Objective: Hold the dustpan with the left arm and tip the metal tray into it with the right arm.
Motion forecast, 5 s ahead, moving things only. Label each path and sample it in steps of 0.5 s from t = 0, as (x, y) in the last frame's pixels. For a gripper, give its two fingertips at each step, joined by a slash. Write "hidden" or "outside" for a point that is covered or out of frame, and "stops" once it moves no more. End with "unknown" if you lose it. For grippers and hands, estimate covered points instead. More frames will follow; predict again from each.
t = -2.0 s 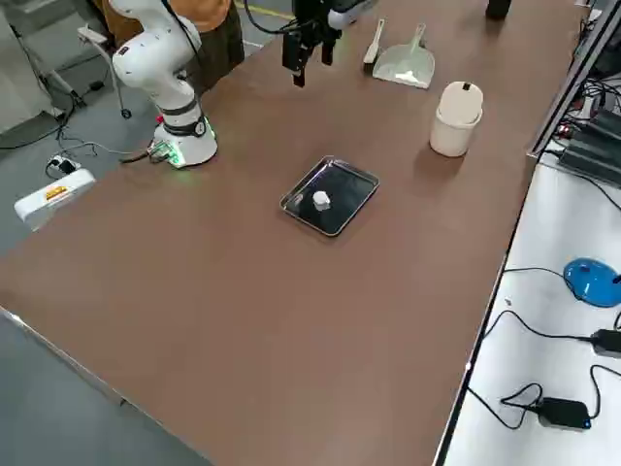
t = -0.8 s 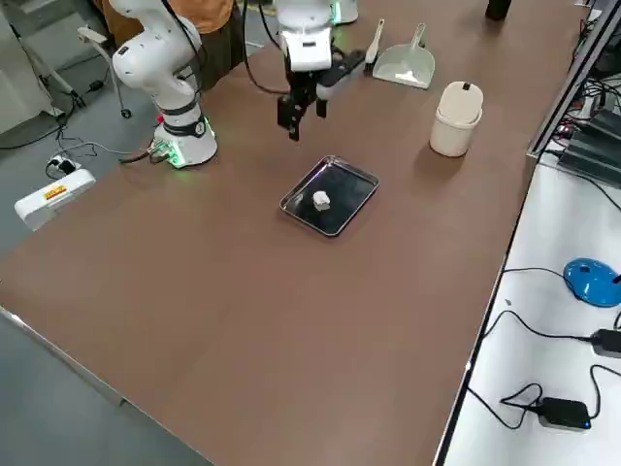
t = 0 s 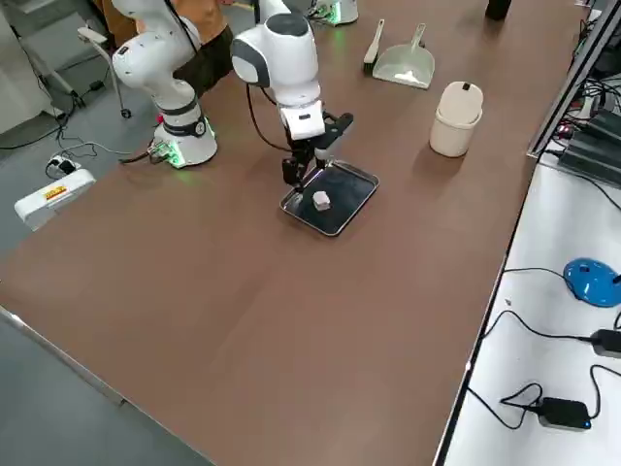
metal tray: (330, 196) (330, 196) (330, 196) (330, 196) (330, 196) (330, 196) (332, 195) (335, 194) (340, 186) (346, 175) (353, 164)
robot's left gripper: outside outside outside (424, 11)/(444, 14) (412, 22)/(432, 25) (412, 30)/(431, 33) (411, 32)/(429, 35) (413, 34)/(424, 36) (415, 35)/(422, 36) (423, 27)/(430, 28) (419, 29)/(427, 30)
robot's right gripper: (301, 191)/(320, 169) (302, 212)/(320, 191) (301, 223)/(318, 202) (299, 234)/(316, 214) (300, 233)/(317, 213) (306, 231)/(314, 222) (311, 229)/(313, 226) (314, 226)/(316, 224) (321, 219)/(322, 217) (328, 209)/(329, 208) (336, 195)/(337, 193)

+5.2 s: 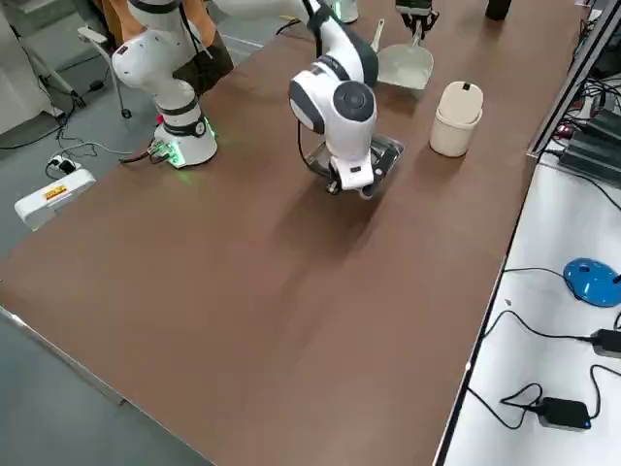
metal tray: (355, 159) (365, 132) (375, 105) (376, 92) (371, 88) (370, 83) (368, 77) (370, 73) (374, 70) (376, 67) (377, 65)
pale green dustpan: (404, 60) (393, 80) (382, 99) (377, 108) stops
robot's left gripper: (414, 34)/(421, 35) (393, 52)/(401, 54) (393, 69)/(401, 70) (385, 77)/(392, 78) stops
robot's right gripper: (341, 185)/(342, 184) (354, 153)/(355, 151) (364, 120)/(365, 118) (368, 102)/(369, 100) (364, 95)/(365, 94) (363, 80)/(364, 79) (362, 69)/(363, 69) (370, 63)/(371, 63) (374, 51)/(374, 51) (376, 44)/(376, 44) (375, 39)/(376, 39)

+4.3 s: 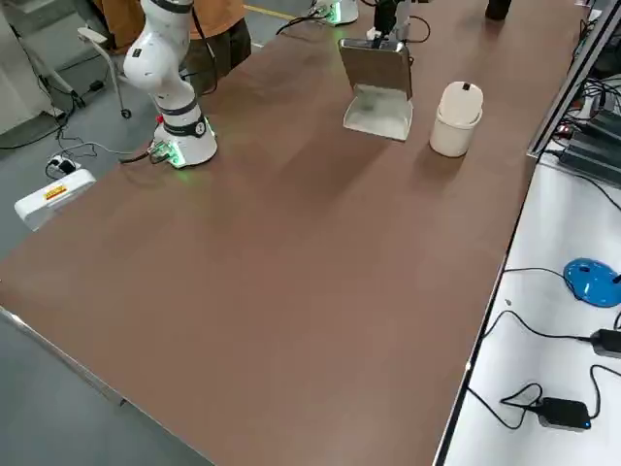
metal tray: (376, 68) (376, 66) (377, 64) (376, 58) (376, 54) (377, 52) (377, 49) (375, 58) (373, 70) (370, 81) (356, 110)
pale green dustpan: (379, 108) (380, 108) (380, 108) (380, 108) (381, 107) (382, 106) (382, 105) (397, 88) (415, 66) (433, 45) (449, 32)
crumpled white paper: hidden hidden hidden hidden hidden hidden (395, 123) (409, 105) (426, 83) (444, 60) (459, 46)
robot's left gripper: (388, 77)/(396, 78) (388, 77)/(396, 78) (388, 77)/(396, 78) (388, 77)/(396, 78) (388, 76)/(396, 77) (388, 76)/(397, 77) (389, 75)/(397, 76) (392, 61)/(400, 62) (398, 39)/(407, 39) (423, 13)/(431, 12) outside
robot's right gripper: (375, 46)/(376, 46) (374, 40)/(375, 41) (377, 35)/(377, 36) (376, 26)/(376, 27) (375, 13)/(375, 14) (375, 12)/(376, 13) (379, 16)/(379, 17) (385, 22)/(385, 22) (389, 38)/(389, 38) (368, 78)/(368, 77) (334, 141)/(335, 140)

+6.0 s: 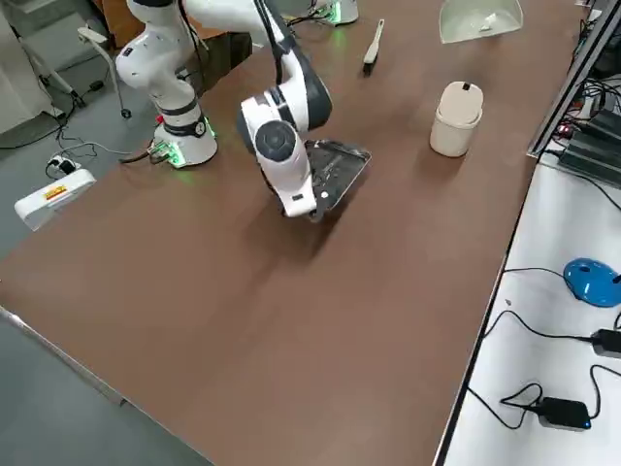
metal tray: (322, 176) (322, 184) (321, 192) (322, 194) stops
pale green dustpan: (480, 12) (481, 20) (482, 29) (489, 30) (497, 30) (500, 32) (497, 40) (494, 48) (491, 51) (490, 48) (489, 45)
crumpled white paper: (488, 21) (470, 37) (453, 53) (457, 58) (466, 60) (472, 61) hidden hidden hidden hidden hidden
robot's left gripper: outside outside outside outside outside outside outside (475, 3)/outside (474, 16)/(482, 10) (465, 12)/(472, 4) (470, 3)/outside
robot's right gripper: (303, 203)/(304, 201) (303, 216)/(304, 214) (302, 223)/(303, 222) (302, 224)/(303, 223) (304, 228)/(305, 225) (300, 236)/(312, 214) (300, 223)/(316, 194) (311, 206)/(330, 176) (320, 178)/(342, 148) (322, 132)/(346, 104) (332, 118)/(356, 90)

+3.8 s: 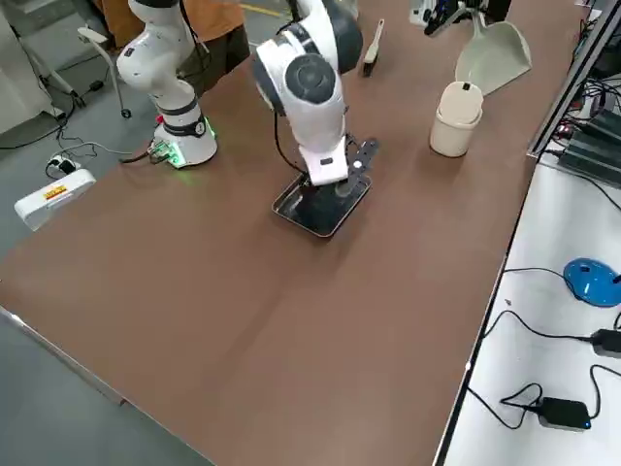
pale green dustpan: (492, 52) (491, 50) (489, 47) (488, 44) (486, 39) (484, 35) (483, 31) (475, 31) (458, 37) (439, 48) (426, 52)
robot's left gripper: (475, 15)/(483, 8) (467, 16)/(474, 9) (469, 6)/outside (470, 1)/outside outside outside outside (478, 1)/(487, 1) (472, 3)/(480, 4) (454, 18)/(462, 20) (439, 26)/(446, 27)
robot's right gripper: (316, 193)/(337, 162) (322, 143)/(347, 116) (327, 123)/(351, 96) (339, 110)/(361, 84) (340, 93)/(362, 69) (339, 86)/(359, 63) (331, 69)/(353, 48) stops

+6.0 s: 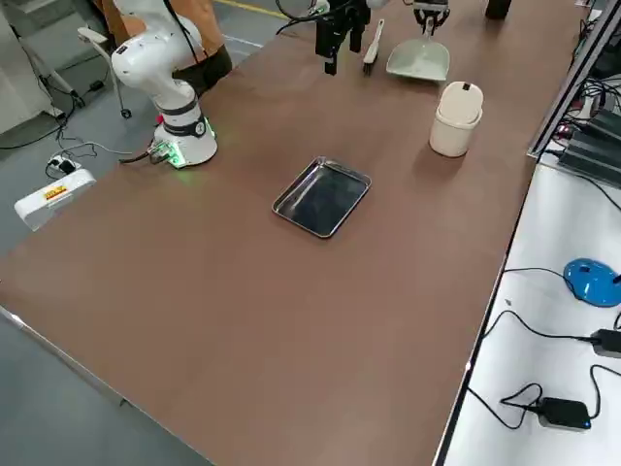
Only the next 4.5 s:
robot's left gripper: (424, 30)/(431, 31) (414, 33)/(421, 33) (412, 31)/(420, 31) (409, 30)/(422, 31) (421, 9)/(444, 4) outside outside outside outside outside
robot's right gripper: (331, 72)/(353, 51) (331, 72)/(354, 51) (333, 72)/(355, 51) (333, 72)/(356, 51) (334, 71)/(356, 50) (336, 69)/(357, 48) (337, 65)/(357, 44) (332, 66)/(353, 45) (326, 75)/(345, 54) (318, 76)/(337, 54)

